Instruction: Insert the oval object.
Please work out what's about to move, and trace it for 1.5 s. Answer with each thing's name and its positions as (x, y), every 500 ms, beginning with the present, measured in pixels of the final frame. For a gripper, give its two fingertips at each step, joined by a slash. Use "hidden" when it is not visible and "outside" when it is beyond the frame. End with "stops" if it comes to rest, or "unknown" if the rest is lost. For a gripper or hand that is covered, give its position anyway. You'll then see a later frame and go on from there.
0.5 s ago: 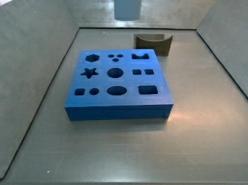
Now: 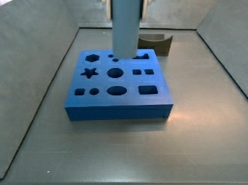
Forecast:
gray-blue oval peg: (126, 27) (117, 55) (117, 67) (113, 74)
robot gripper: (110, 20)/(143, 20) (103, 54)/(131, 54) (104, 66)/(131, 65) (100, 73)/(125, 73)

